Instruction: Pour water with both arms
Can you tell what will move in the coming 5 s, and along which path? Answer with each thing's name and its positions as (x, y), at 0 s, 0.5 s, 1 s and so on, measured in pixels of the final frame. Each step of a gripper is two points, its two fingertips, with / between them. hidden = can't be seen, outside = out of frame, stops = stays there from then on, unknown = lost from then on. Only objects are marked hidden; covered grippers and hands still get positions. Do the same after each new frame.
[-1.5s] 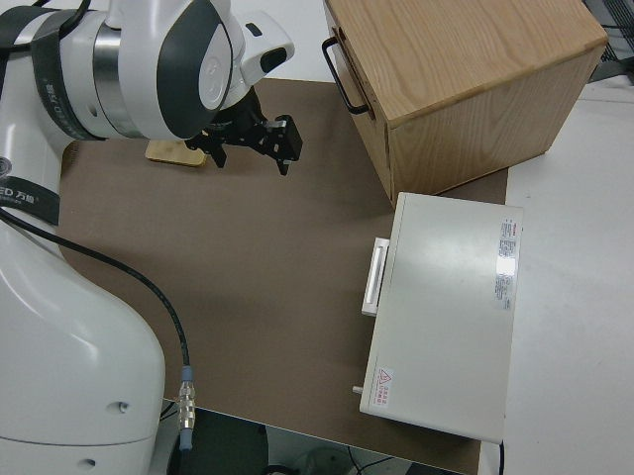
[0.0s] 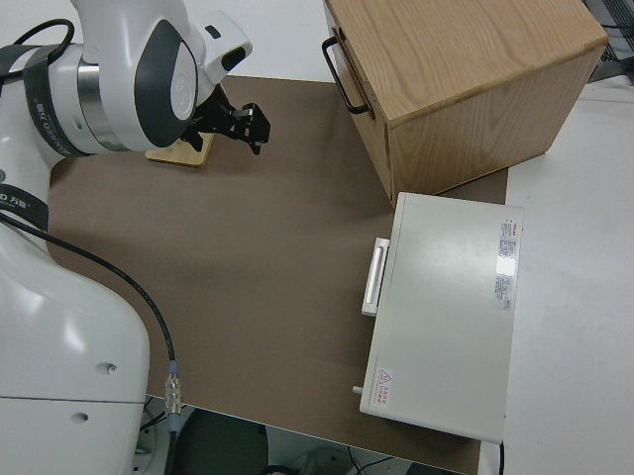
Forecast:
pink mug: hidden hidden hidden hidden hidden hidden hidden hidden hidden (213, 103) (216, 126)
black gripper: (198, 150)/(257, 154) (187, 142)/(238, 145) (175, 133)/(219, 135) (171, 119)/(209, 120) (172, 102)/(207, 102) (174, 99)/(201, 98) (177, 100)/(194, 99) (180, 101)/(188, 101) (196, 102)/(203, 102) (213, 103)/(221, 103) (224, 125)/(232, 126)

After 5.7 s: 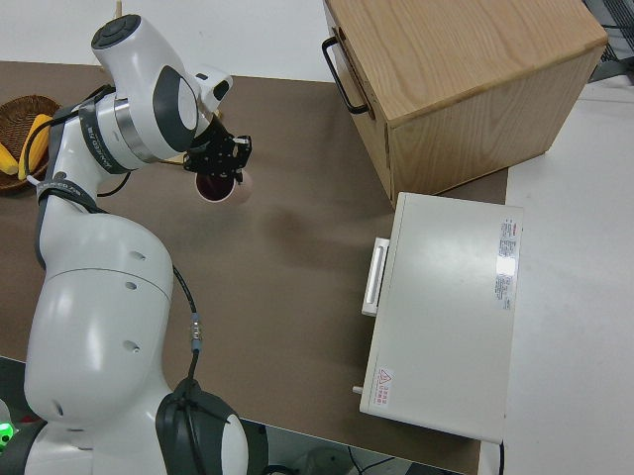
pink mug: (224, 183) (166, 205) (109, 227) (94, 227) (87, 224) (79, 221) stops
black gripper: (232, 180)/(240, 182) (174, 208)/(181, 211) (116, 237)/(123, 240) (98, 238)/(105, 242) (87, 236)/(94, 239) (75, 231)/(83, 236) (52, 191)/(81, 207) (117, 181)/(158, 193) (182, 171)/(234, 180) (233, 162)/(294, 169) (226, 162)/(288, 169)

